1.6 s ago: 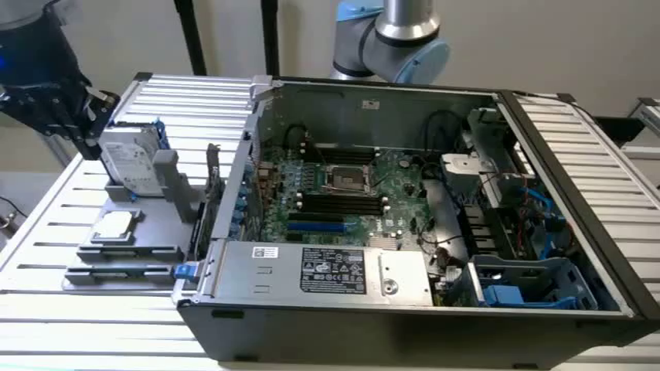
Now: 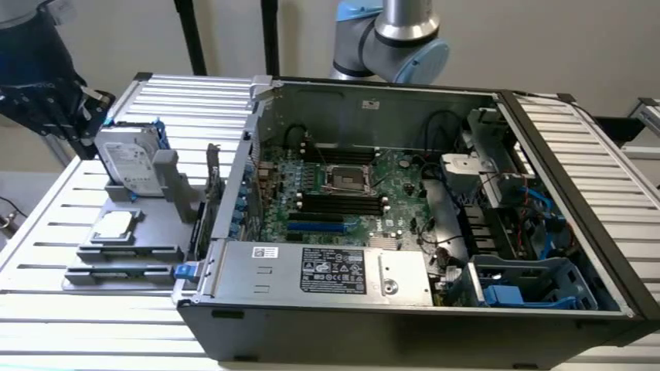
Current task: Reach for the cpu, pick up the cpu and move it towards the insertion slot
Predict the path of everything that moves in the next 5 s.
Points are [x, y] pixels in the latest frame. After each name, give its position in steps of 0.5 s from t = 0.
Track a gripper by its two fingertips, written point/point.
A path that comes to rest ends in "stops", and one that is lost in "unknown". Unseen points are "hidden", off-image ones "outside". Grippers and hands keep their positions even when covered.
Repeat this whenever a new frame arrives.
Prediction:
black two-finger gripper: [85, 157]/[92, 156] [80, 156]/[89, 156] [75, 156]/[86, 156] [70, 156]/[84, 156] [59, 154]/[93, 155] [53, 154]/[99, 155] [55, 157]/[100, 158] [58, 163]/[103, 164] [61, 169]/[106, 170] [63, 174]/[109, 175] [64, 179]/[111, 180]

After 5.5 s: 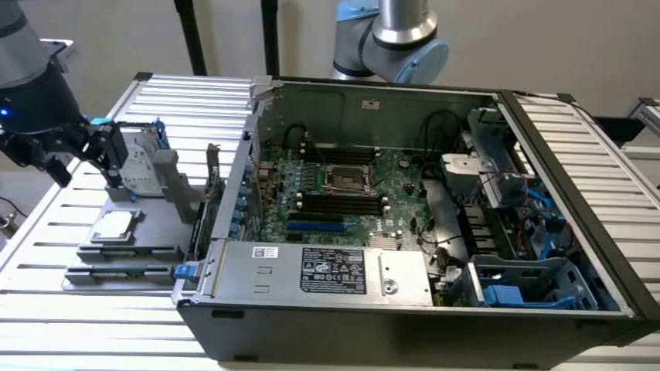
black two-finger gripper: [66, 184]/[113, 185] [69, 190]/[117, 191] [71, 194]/[119, 195] [74, 198]/[121, 199] [77, 202]/[123, 203] [79, 206]/[125, 207] [81, 210]/[126, 211] [84, 213]/[128, 214] [85, 217]/[129, 218] [87, 220]/[131, 221] [89, 222]/[132, 223]

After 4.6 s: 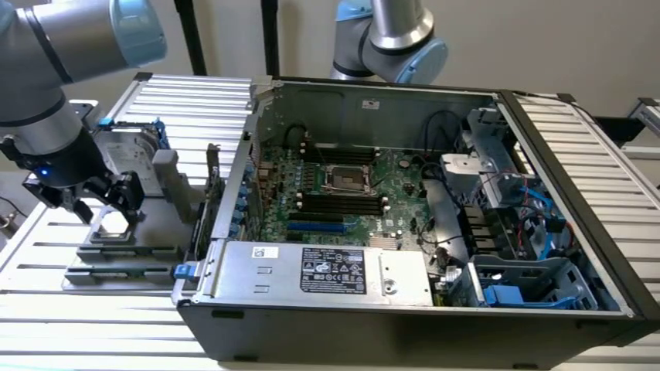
black two-finger gripper: [88, 221]/[131, 222] [89, 223]/[132, 224] [90, 224]/[133, 225] [92, 226]/[134, 226] [92, 226]/[134, 226] [93, 227]/[134, 227] [93, 227]/[134, 227] [97, 228]/[133, 228] stops

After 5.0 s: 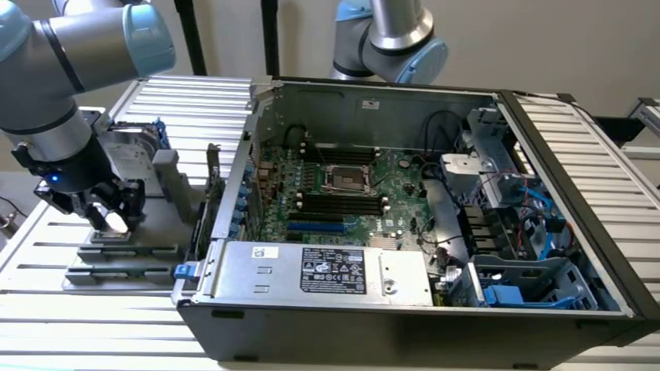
square silver CPU: [113, 225] [113, 223] [112, 221] [112, 219] [109, 212] [106, 202] [102, 192] [99, 181] [98, 171] [108, 161] [119, 151]
black two-finger gripper: [101, 229]/[131, 229] [100, 227]/[130, 227] [100, 226]/[130, 226] [99, 224]/[129, 224] [97, 218]/[127, 218] [93, 208]/[124, 208] [89, 199]/[121, 199] [86, 189]/[118, 189] [84, 179]/[118, 179] [93, 168]/[128, 168] [102, 157]/[139, 157]

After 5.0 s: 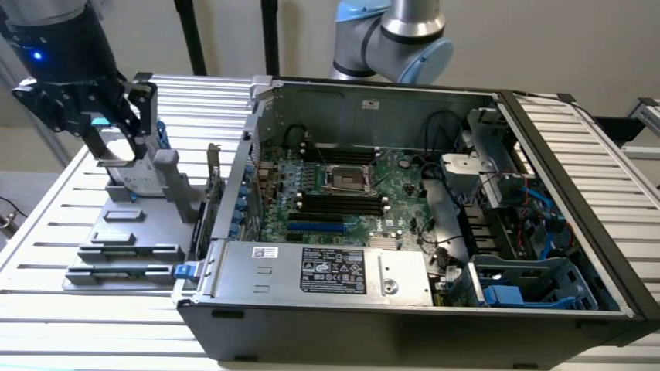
square silver CPU: [119, 151] [134, 146] [150, 140] [167, 134] [183, 128] [201, 123] [222, 123] [241, 123] [260, 123] [279, 123] [297, 123]
black two-finger gripper: [102, 157]/[139, 157] [116, 150]/[155, 150] [131, 143]/[172, 144] [147, 136]/[189, 137] [163, 130]/[204, 132] [181, 125]/[222, 127] [201, 125]/[243, 127] [220, 125]/[262, 127] [239, 126]/[281, 128] [257, 127]/[299, 129] [276, 127]/[318, 129]

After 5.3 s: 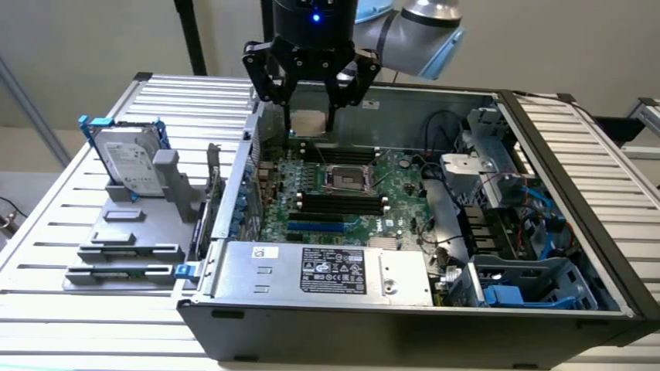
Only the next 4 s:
square silver CPU: [308, 124] [325, 124] [338, 122] [346, 119] [351, 116] [353, 113] [356, 110] stops
black two-finger gripper: [288, 128]/[329, 130] [305, 127]/[345, 129] [319, 126]/[358, 128] [327, 123]/[365, 125] [333, 120]/[369, 122] [336, 116]/[371, 118] [338, 114]/[373, 116] stops

